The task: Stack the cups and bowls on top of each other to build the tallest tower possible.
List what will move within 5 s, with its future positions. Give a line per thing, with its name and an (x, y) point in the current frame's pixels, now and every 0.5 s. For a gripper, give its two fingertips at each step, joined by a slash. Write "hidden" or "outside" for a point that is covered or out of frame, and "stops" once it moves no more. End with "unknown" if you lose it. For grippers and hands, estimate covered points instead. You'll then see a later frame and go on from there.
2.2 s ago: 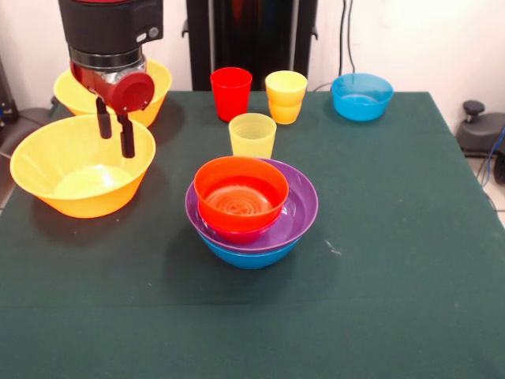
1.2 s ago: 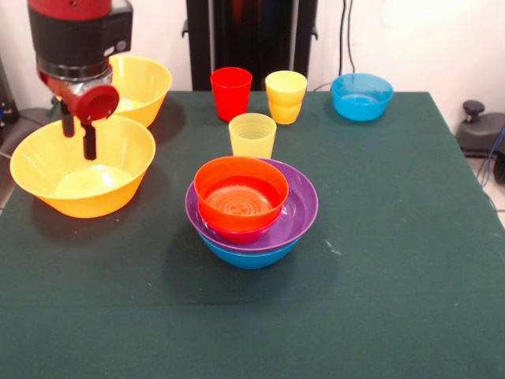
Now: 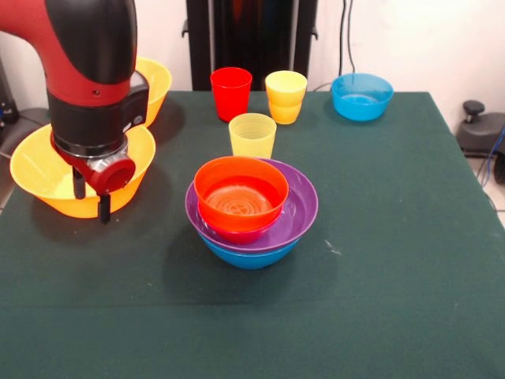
large yellow bowl: (83, 166) (91, 163) (98, 164) (106, 165) (106, 165) (106, 165) (106, 164) (103, 162) (101, 158) (100, 158) (93, 163)
gripper: (101, 221)/(84, 203) (91, 227)/(74, 208) (83, 222)/(67, 203) (95, 213)/(78, 194) (120, 217)/(102, 198) (136, 209)/(119, 192) (151, 201)/(134, 184) (154, 204)/(142, 192) (136, 192)/(136, 192) (135, 192)/(135, 192) (125, 195)/(125, 195)

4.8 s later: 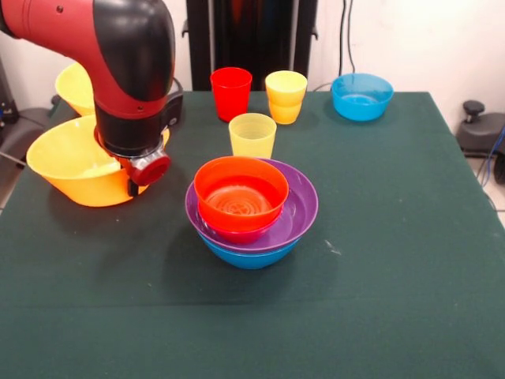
large yellow bowl: (98, 159) (82, 172) (59, 180) (54, 174) (60, 167) (84, 147) (122, 140) (149, 149) (162, 156) (181, 150) (199, 144)
gripper: (131, 192)/(131, 192) (115, 201)/(115, 201) (100, 212)/(100, 212) (98, 209)/(98, 209) (105, 203)/(105, 203) (141, 174)/(141, 174) (190, 167)/(190, 167) (213, 184)/(213, 184) (226, 184)/(226, 184) (242, 180)/(242, 180) (256, 175)/(256, 175)

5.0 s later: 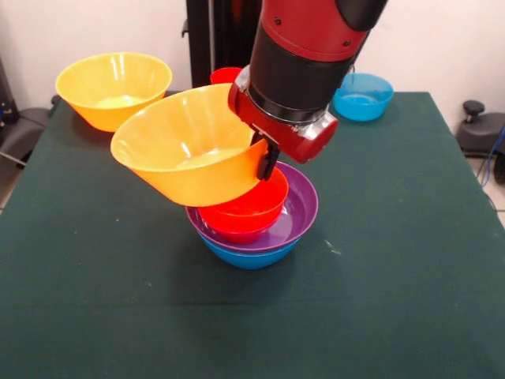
large yellow bowl: (199, 144) (211, 141) (218, 141) (220, 143) (223, 141) (224, 141) (224, 140) (238, 143) (236, 144) (234, 144) (241, 133)
small orange bowl: (241, 193) (241, 193) (239, 192) (241, 193) (242, 191) (243, 190) (241, 193) (245, 196) (246, 195) (247, 192) (249, 181)
small pink bowl: (240, 212) (240, 212) (241, 211) (243, 212) (243, 210) (244, 209) (244, 211) (246, 212) (247, 212) (248, 211) (248, 202)
gripper: (258, 175)/(258, 175) (274, 171)/(274, 171) (279, 176)/(279, 176) (284, 173)/(284, 173) (285, 174)/(285, 174) (286, 173)/(286, 173) (310, 191)/(285, 170) (316, 192)/(291, 170) (315, 188)/(291, 167) (317, 186)/(293, 165) (323, 186)/(298, 164)

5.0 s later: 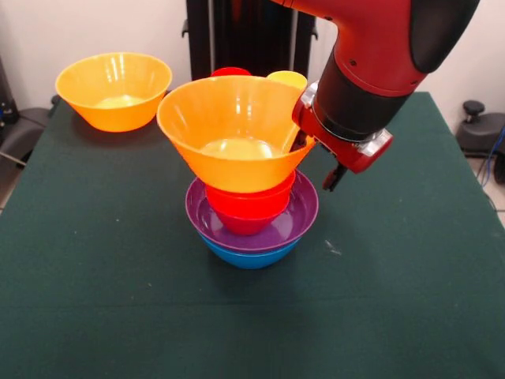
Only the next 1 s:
large yellow bowl: (241, 133) (273, 125) (305, 134)
small orange bowl: (249, 181) (259, 166) (252, 166)
small pink bowl: (248, 202) (251, 189) (245, 186)
gripper: (323, 186)/(298, 165) (324, 178)/(300, 156) (325, 168)/(301, 146)

